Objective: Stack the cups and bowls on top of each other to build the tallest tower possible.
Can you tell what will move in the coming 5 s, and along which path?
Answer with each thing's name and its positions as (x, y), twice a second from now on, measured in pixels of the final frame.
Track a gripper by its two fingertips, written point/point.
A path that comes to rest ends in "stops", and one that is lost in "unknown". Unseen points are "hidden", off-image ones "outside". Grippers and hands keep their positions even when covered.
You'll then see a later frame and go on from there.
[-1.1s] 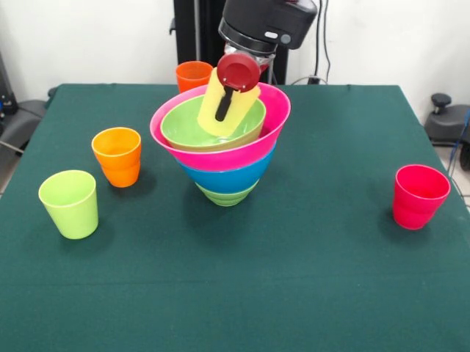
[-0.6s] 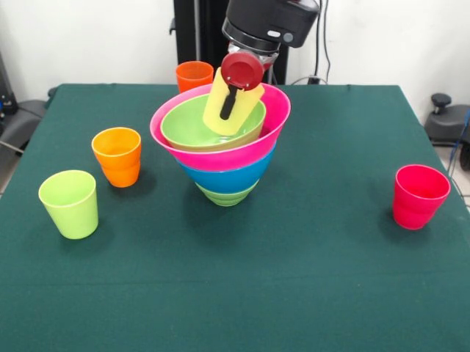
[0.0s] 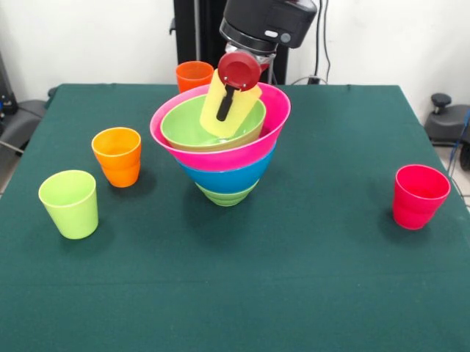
yellow cup: (228, 104) (223, 104) (224, 105) (228, 107) (231, 109) (228, 111) (215, 117) stops
gripper: (218, 116)/(218, 116) (213, 116)/(213, 116) (214, 117)/(214, 117) (219, 121)/(219, 121) (224, 125)/(224, 125) (223, 126)/(223, 126) (220, 129)/(225, 117) (220, 129)/(225, 116) (219, 124)/(223, 112) (218, 107)/(222, 93) (225, 88)/(228, 74)

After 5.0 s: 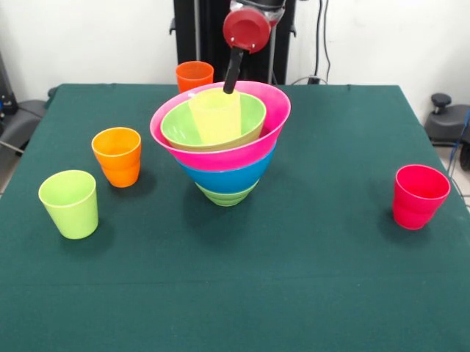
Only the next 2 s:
gripper: (225, 88)/(228, 74) (222, 69)/(225, 56) (221, 59)/(224, 46) (196, 67)/(201, 54) (197, 71)/(202, 59)

